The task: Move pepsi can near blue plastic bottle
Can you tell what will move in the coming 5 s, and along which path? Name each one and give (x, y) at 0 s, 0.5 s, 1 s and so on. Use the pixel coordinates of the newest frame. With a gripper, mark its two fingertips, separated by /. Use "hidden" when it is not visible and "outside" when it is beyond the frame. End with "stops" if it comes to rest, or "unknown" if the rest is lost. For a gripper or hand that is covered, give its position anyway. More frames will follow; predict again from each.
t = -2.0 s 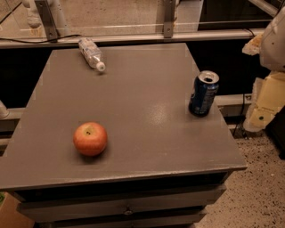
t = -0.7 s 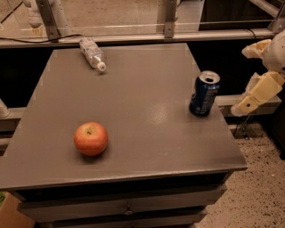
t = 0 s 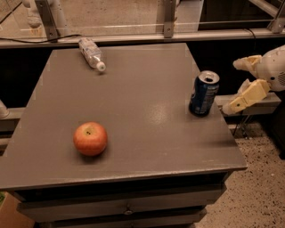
blue Pepsi can: (204, 94) (204, 94) (202, 94) (200, 94) (197, 90) (193, 85) (189, 81) (165, 66) (140, 58) (119, 54) (102, 52)
white robot gripper with yellow fingers: (224, 110)/(235, 64) (214, 114)/(221, 74) (204, 114)/(211, 82) (194, 112)/(202, 90) (188, 109)/(197, 89) (184, 105)/(193, 84) (180, 100)/(190, 80) (159, 84)/(167, 65) (134, 75)/(141, 57) (113, 70)/(119, 53) (97, 68)/(102, 52)

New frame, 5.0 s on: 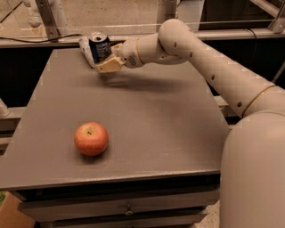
blue Pepsi can: (102, 52) (111, 53) (114, 54) (115, 55) (116, 56) (112, 56) stops
clear plastic bottle with label: (92, 53) (85, 54) (83, 55) stops
white robot gripper with yellow fingers: (97, 68)/(102, 52) (106, 68)/(111, 52) (110, 68)/(115, 52) (111, 69)/(116, 53) (112, 70)/(117, 54) (107, 70)/(112, 54) (103, 70)/(110, 55) (102, 71)/(109, 55) (103, 74)/(110, 55) (105, 77)/(115, 53) (116, 71)/(130, 45)

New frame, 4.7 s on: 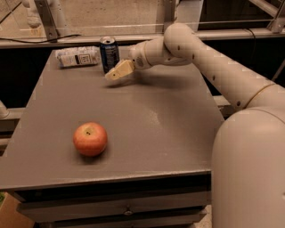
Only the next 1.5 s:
white robot gripper with yellow fingers: (106, 77)/(119, 51) (121, 69)/(135, 42) (147, 57)/(165, 29) (167, 47)/(190, 18)

